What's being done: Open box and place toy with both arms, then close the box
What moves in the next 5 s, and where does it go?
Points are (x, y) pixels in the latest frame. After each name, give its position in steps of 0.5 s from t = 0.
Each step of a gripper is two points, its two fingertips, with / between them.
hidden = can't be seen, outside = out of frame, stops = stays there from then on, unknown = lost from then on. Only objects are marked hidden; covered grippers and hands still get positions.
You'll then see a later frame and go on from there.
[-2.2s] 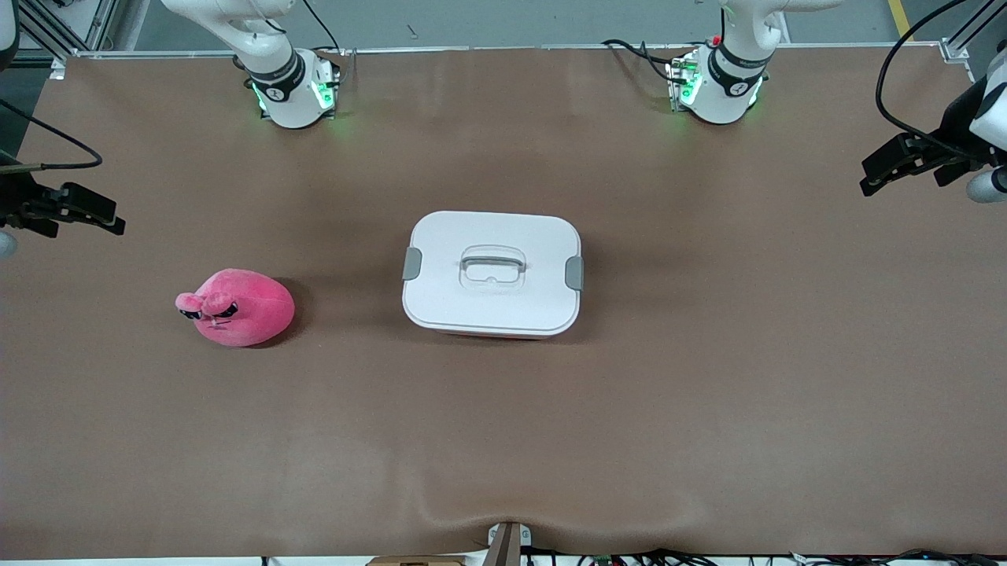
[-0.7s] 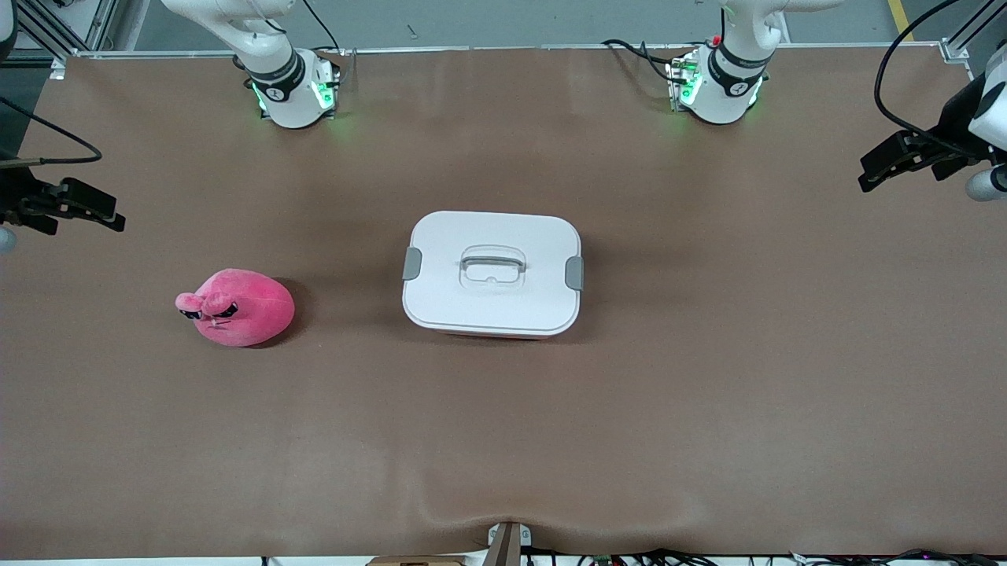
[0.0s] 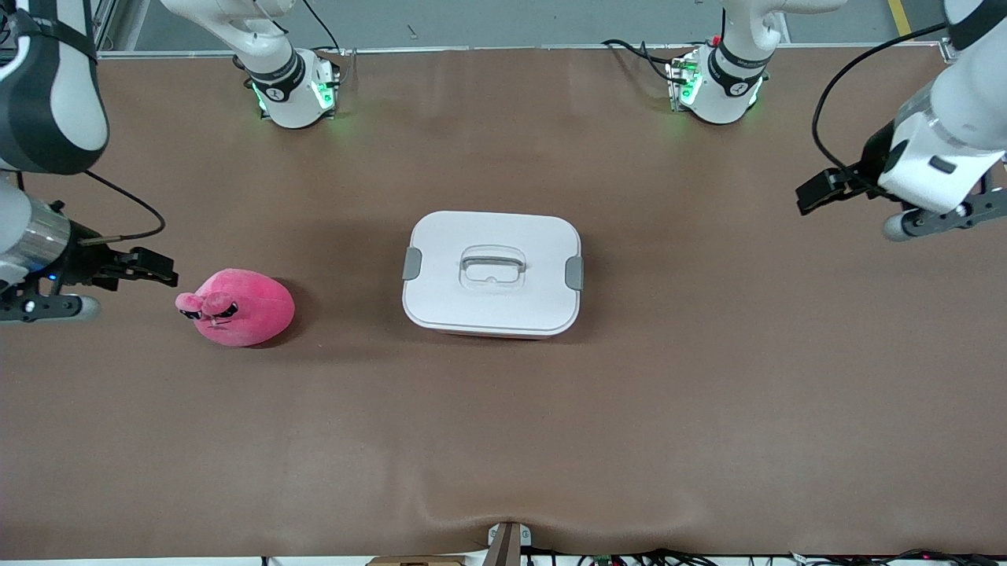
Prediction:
pink plush toy: (239, 307) (239, 307) (239, 307) (239, 307) (240, 307) (241, 307) (241, 307) (231, 309) (226, 302) (223, 292) (212, 277)
robot's left gripper: (802, 210)/(863, 194) (750, 229)/(808, 210) (659, 243)/(707, 213) (595, 253)/(629, 212) (555, 264)/(577, 220) (536, 271)/(548, 226) (516, 272)/(520, 235) (500, 274)/(501, 241) (496, 278)/(495, 249) (496, 279)/(494, 258) (494, 273)/(494, 270)
robot's right gripper: (118, 284)/(173, 281) (148, 290)/(199, 286) (164, 298)/(213, 294) (181, 299)/(220, 295) (189, 305)/(226, 301) (208, 305)/(219, 304) (211, 302)/(213, 302) (198, 306)/(200, 305) (179, 285)/(181, 284) (175, 280)/(177, 279) (167, 260)/(170, 260)

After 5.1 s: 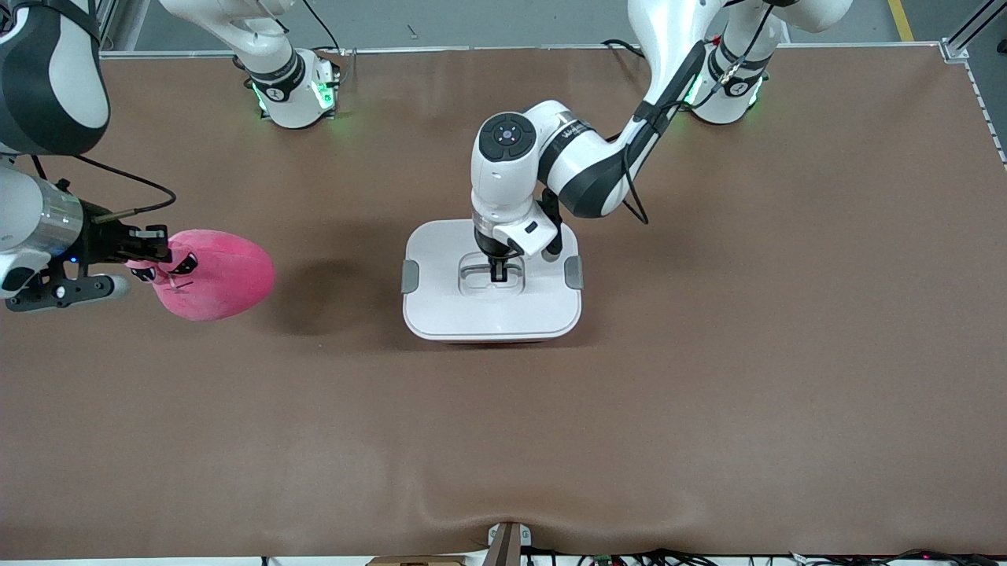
pink plush toy: (209, 274) (211, 265) (231, 258) (276, 245) (344, 236) (379, 252) (410, 271) (430, 281) (434, 284) (495, 286) (506, 286)
white box lid with handle: (493, 280) (484, 277) (476, 268) (525, 260) (641, 281) (688, 282) (729, 281) (762, 282) (769, 283) (764, 283) (738, 278)
robot's left gripper: (494, 273)/(494, 270) (487, 271)/(487, 267) (479, 260)/(479, 257) (527, 249)/(526, 245) (636, 271)/(636, 267) (737, 278)/(737, 273) (759, 277)/(761, 273) (772, 279)/(774, 275) (779, 280)/(781, 276) (774, 280)/(776, 276) (765, 279)/(767, 275)
robot's right gripper: (165, 256)/(168, 256) (158, 241)/(161, 241) (185, 228)/(187, 227) (240, 207)/(243, 205) (314, 195)/(315, 193) (371, 230)/(371, 228) (402, 244)/(402, 242) (417, 248)/(416, 246) (421, 258)/(420, 255) (423, 274)/(411, 240) (317, 282)/(330, 231)

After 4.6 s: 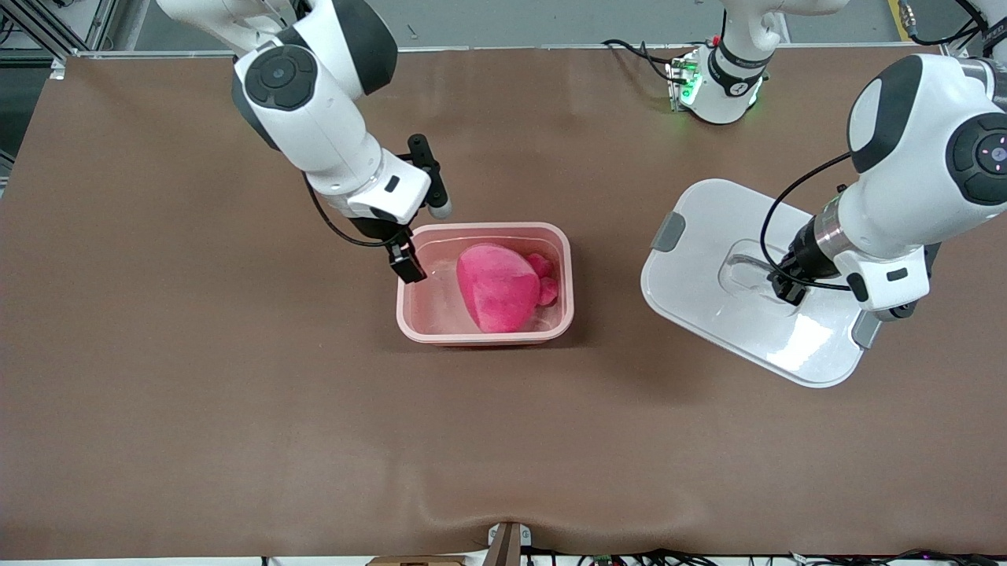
white box lid with handle: (763, 283) (734, 277) (685, 270) (614, 270) (558, 276) (517, 284) (495, 289) (489, 290) (483, 289) stops
robot's left gripper: (773, 280)/(775, 276) (759, 278)/(761, 274) (695, 266)/(697, 262) (622, 264)/(622, 260) (551, 268)/(551, 264) (512, 276)/(511, 272) (494, 275)/(493, 271) (490, 277)/(489, 274) (484, 278)/(483, 274) stops
robot's right gripper: (419, 277)/(407, 239) (298, 276)/(315, 225) (156, 240)/(202, 195) (84, 225)/(146, 197) (66, 216)/(129, 206) (61, 212)/(123, 209) stops

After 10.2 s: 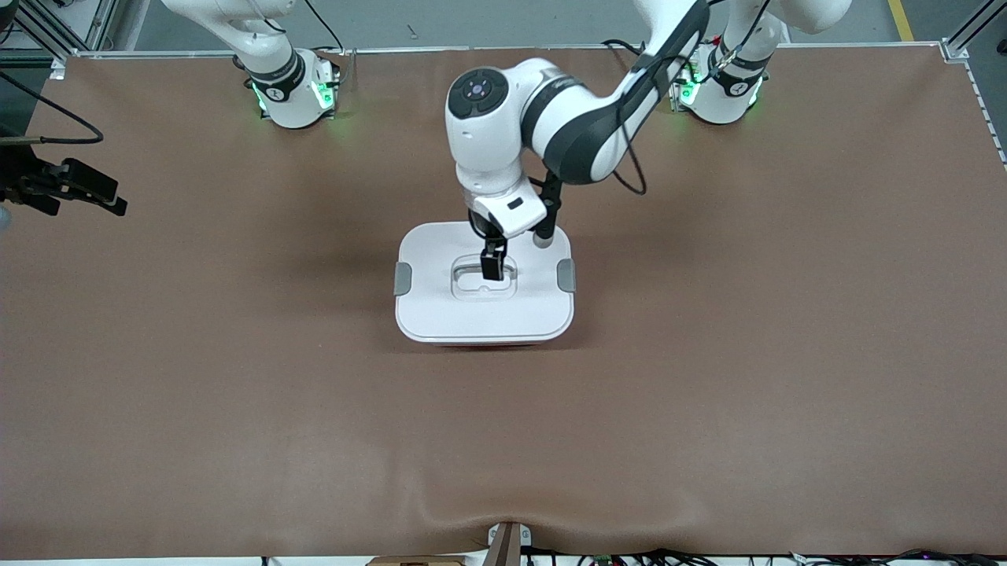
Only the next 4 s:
robot's left gripper: (496, 278)/(505, 236) (566, 288)/(581, 241) (667, 311)/(699, 265) (850, 279)/(908, 250) (880, 227)/(949, 215) (840, 184)/(905, 179) (845, 174)/(909, 168) (848, 169)/(914, 163) (854, 165)/(921, 159)
robot's right gripper: (60, 209)/(122, 209) (57, 209)/(119, 209) (59, 208)/(121, 208) (49, 202)/(113, 203) (31, 201)/(94, 204) (35, 199)/(98, 201) (46, 199)/(109, 200) (6, 193)/(69, 199) (12, 192)/(75, 197)

